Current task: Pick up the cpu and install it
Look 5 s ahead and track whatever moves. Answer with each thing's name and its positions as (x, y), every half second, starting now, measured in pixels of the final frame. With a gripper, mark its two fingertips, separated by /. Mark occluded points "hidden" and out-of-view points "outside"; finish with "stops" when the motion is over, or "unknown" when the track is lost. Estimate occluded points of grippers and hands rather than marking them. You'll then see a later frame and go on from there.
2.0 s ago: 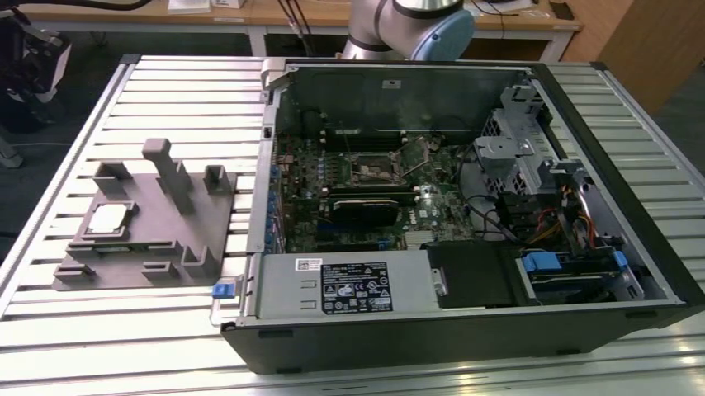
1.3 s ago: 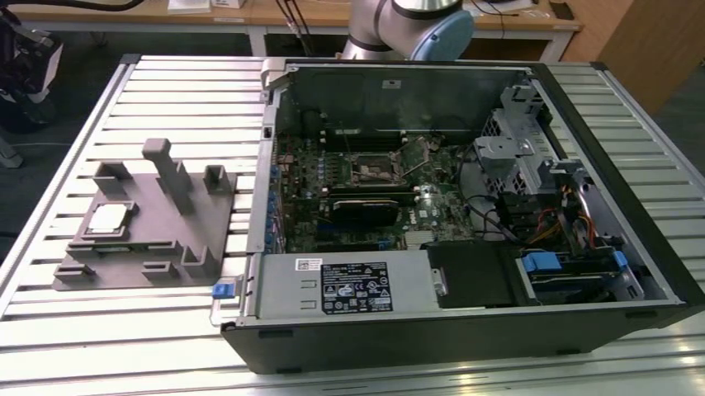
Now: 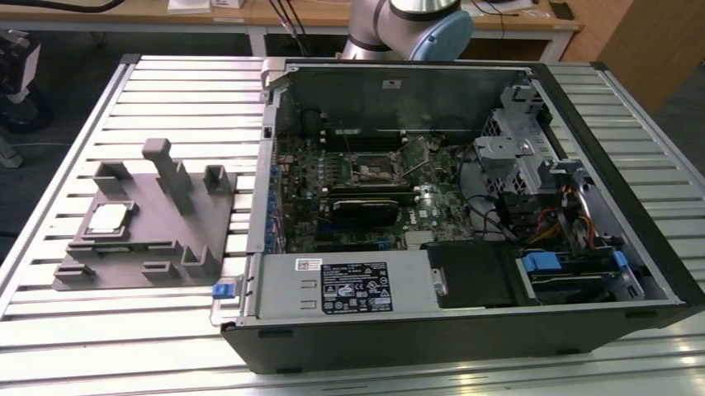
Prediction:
gripper: (37, 126)/(37, 126) (44, 128)/(43, 128) (51, 130)/(50, 130) (50, 132)/(49, 132) (49, 134)/(49, 134) (51, 140)/(50, 140) (54, 146)/(53, 146) (56, 150)/(56, 150) (60, 156)/(59, 156) (70, 160)/(54, 159) (81, 163)/(45, 161)

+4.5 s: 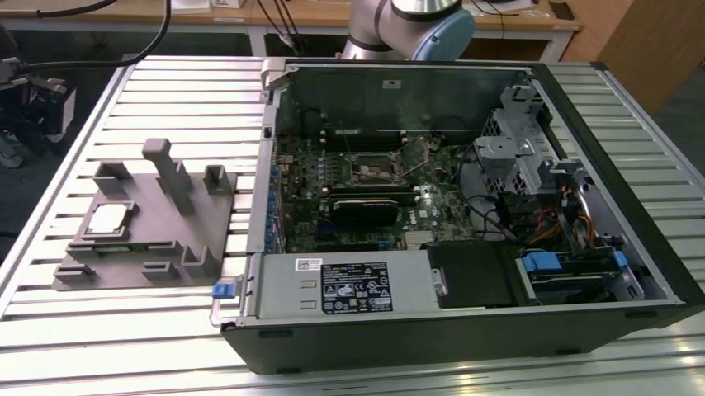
gripper: (70, 160)/(54, 159) (81, 163)/(45, 161) (87, 166)/(42, 164) (92, 170)/(46, 169) (95, 175)/(50, 174) (98, 181)/(54, 180) (101, 186)/(57, 186) (105, 190)/(61, 190) (108, 195)/(65, 194) (110, 197)/(67, 197) (111, 200)/(69, 199)

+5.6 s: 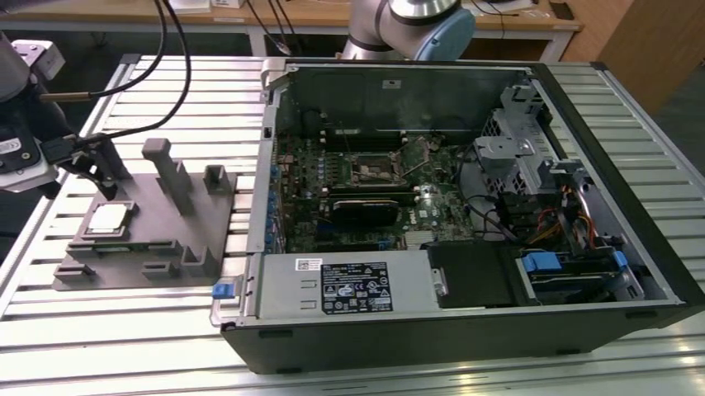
gripper: (116, 200)/(65, 199) (118, 202)/(67, 201) (119, 203)/(69, 203) (122, 205)/(72, 204) (125, 209)/(76, 208) (127, 211)/(78, 210) (128, 212)/(79, 213) (129, 213)/(80, 214) (130, 214)/(81, 215) (131, 217)/(83, 218) (133, 219)/(85, 220)

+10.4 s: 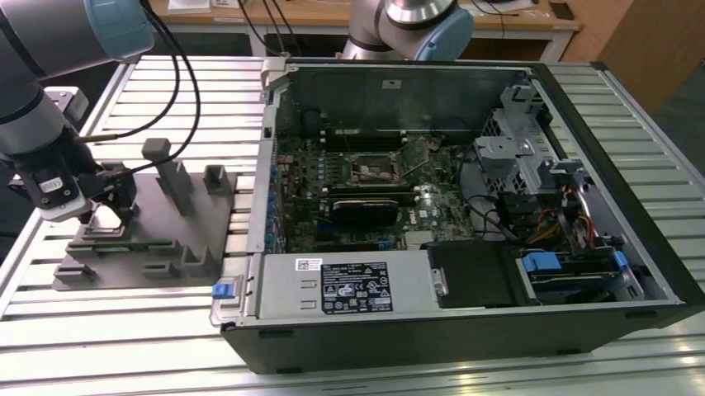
silver square CPU: (107, 217) (106, 216) (105, 215) (104, 214) (103, 213) (99, 209) (95, 204) (91, 199) (88, 196) (86, 193) (83, 191)
gripper: (130, 222)/(94, 223) (128, 223)/(97, 224) (128, 223)/(97, 224) (127, 222)/(97, 223) (126, 220)/(95, 221) (122, 216)/(91, 217) (117, 209)/(85, 210) (114, 204)/(81, 205) (112, 202)/(79, 203) (111, 200)/(77, 201) (108, 197)/(74, 198)

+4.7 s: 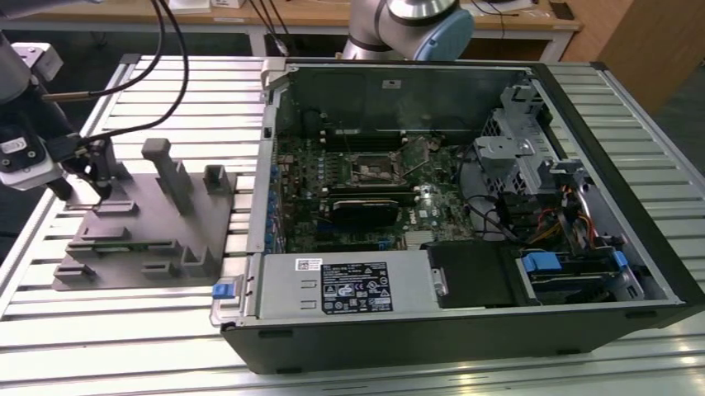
silver square CPU: (85, 192) (82, 190) (80, 188) (79, 187) (79, 186) (79, 186) (78, 185) stops
gripper: (110, 199)/(76, 200) (107, 195)/(73, 196) (105, 193)/(71, 194) (105, 192)/(71, 193) (104, 192)/(70, 192) (104, 191)/(69, 192) (103, 191)/(69, 191) (103, 190)/(69, 191) stops

